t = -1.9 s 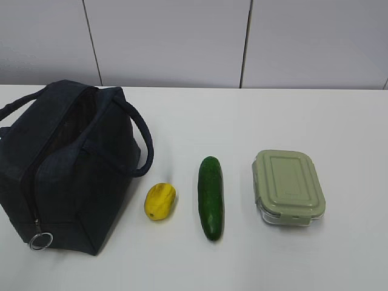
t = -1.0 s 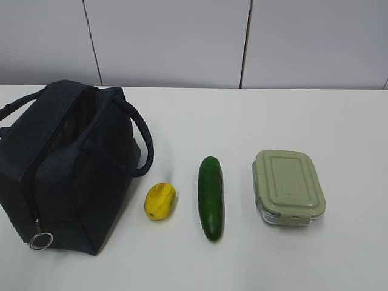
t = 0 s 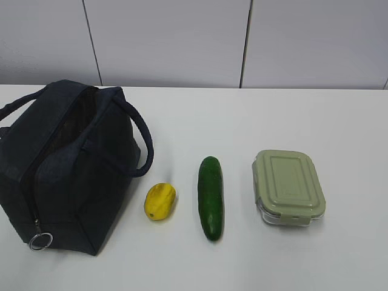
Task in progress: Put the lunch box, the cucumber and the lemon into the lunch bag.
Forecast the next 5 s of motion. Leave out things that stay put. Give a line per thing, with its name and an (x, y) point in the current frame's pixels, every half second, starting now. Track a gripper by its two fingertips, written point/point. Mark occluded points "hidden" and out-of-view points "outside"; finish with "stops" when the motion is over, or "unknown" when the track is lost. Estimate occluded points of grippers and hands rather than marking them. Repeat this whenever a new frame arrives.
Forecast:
robot's right gripper: outside outside (366, 190)/outside (336, 165)/(358, 166) (332, 162)/(350, 169) (352, 150)/(364, 164) (338, 168)/(348, 181) (332, 180)/(341, 192) (328, 170)/(340, 187) (320, 173)/(331, 190) (303, 183)/(314, 198)

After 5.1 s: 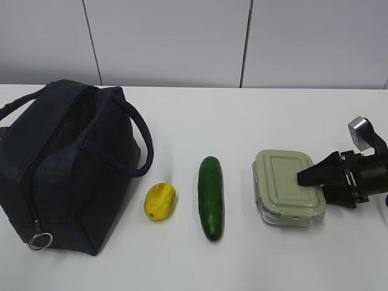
green-lidded lunch box: (289, 187) (289, 187) (288, 187) (286, 188) (284, 192) stops
robot's left gripper: outside outside outside outside outside outside outside outside outside outside/(11, 145) (9, 146)/(14, 145)
robot's right gripper: (302, 184)/(312, 199) (300, 183)/(310, 196) (297, 183)/(305, 198) (297, 184)/(304, 198) stops

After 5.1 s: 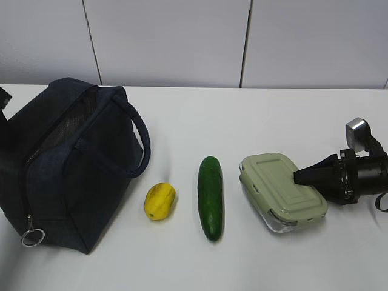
dark navy lunch bag: (69, 165) (67, 160) (61, 147) (61, 151) (62, 152) (62, 152) (64, 151) (69, 147) (76, 127) (77, 126) (81, 131)
green-lidded lunch box: (283, 192) (279, 189) (268, 185) (265, 173) (266, 151) (237, 128) (193, 103) (160, 86) (162, 93) (159, 110) (147, 122)
robot's left gripper: (12, 145)/(13, 145) (20, 141)/(21, 141) (14, 122)/(15, 122) (14, 125)/(14, 125) (20, 130)/(21, 130) (20, 130)/(21, 130) (18, 132)/(19, 132) (37, 120)/(37, 120) (53, 102)/(54, 102) (57, 100)/(58, 100) (69, 104)/(69, 104)
robot's right gripper: (298, 186)/(302, 196) (297, 183)/(301, 194) (277, 176)/(284, 186) (278, 164)/(285, 173) (281, 140)/(288, 149) (251, 118)/(259, 127) (201, 78)/(209, 89) (179, 67)/(187, 79) (180, 74)/(189, 85) (173, 95)/(183, 104) (163, 106)/(172, 116)

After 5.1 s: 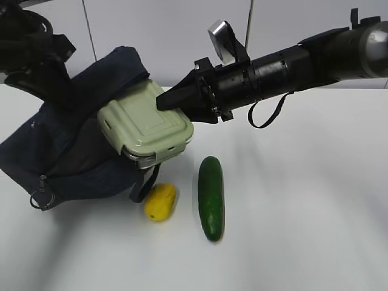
dark navy lunch bag: (81, 132) (83, 141) (88, 147) (89, 153) (86, 161) stops
green-lidded lunch box: (145, 124) (142, 122) (128, 131) (117, 145) (103, 159) (99, 165) (99, 167) stops
yellow lemon: (161, 202) (166, 204) (182, 209) stops
robot's left gripper: (73, 106)/(73, 106) (83, 109)/(84, 109) (85, 109)/(85, 109) (100, 116)/(101, 116) (104, 120)/(105, 120) (108, 125)/(109, 125) (112, 128)/(112, 128) stops
robot's right gripper: (160, 104)/(169, 115) (155, 104)/(164, 115) (136, 109)/(147, 118) (126, 115)/(139, 121) (108, 148)/(122, 153) (107, 153)/(120, 159) (109, 153)/(122, 159) (110, 156)/(124, 162) (110, 160)/(125, 165) (132, 147)/(144, 154) (184, 120)/(197, 126)

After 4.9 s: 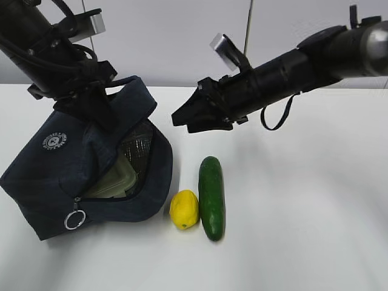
green-lidded lunch box: (100, 170) (96, 172) (91, 172) stops
green cucumber: (212, 198) (212, 198) (212, 198) (212, 198) (212, 198) (212, 198) (212, 198) (211, 190) (208, 165) (190, 157) (163, 164)
robot's left gripper: (113, 129)/(113, 129) (105, 132)/(106, 132) (91, 135)/(91, 135) (88, 135)/(89, 135) stops
robot's right gripper: (173, 122)/(185, 129) (209, 128)/(225, 130) (204, 147)/(223, 147) (204, 159)/(223, 159) (193, 174)/(214, 175) (201, 172)/(222, 174) (199, 178)/(220, 180) (198, 187)/(217, 190) (199, 149)/(216, 151) (166, 137)/(182, 144) (147, 141)/(161, 151)

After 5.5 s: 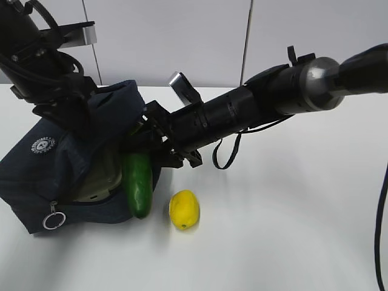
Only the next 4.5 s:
green-lidded lunch box: (88, 171) (86, 174) (88, 174) (92, 172) (94, 170) stops
green cucumber: (138, 171) (120, 168) (116, 161) (116, 153) (115, 155) hidden hidden hidden hidden hidden
robot's left gripper: (90, 138)/(91, 138) (91, 137)/(92, 138) (95, 137)/(96, 137) (101, 135)/(101, 135) (104, 134)/(105, 134) stops
robot's right gripper: (123, 149)/(136, 160) (109, 141)/(120, 153) (104, 137)/(116, 148) (104, 130)/(116, 139) (96, 130)/(113, 143) (101, 136)/(120, 149) (149, 136)/(165, 149) (188, 136)/(210, 141) (183, 176)/(208, 171) (177, 186)/(205, 182)

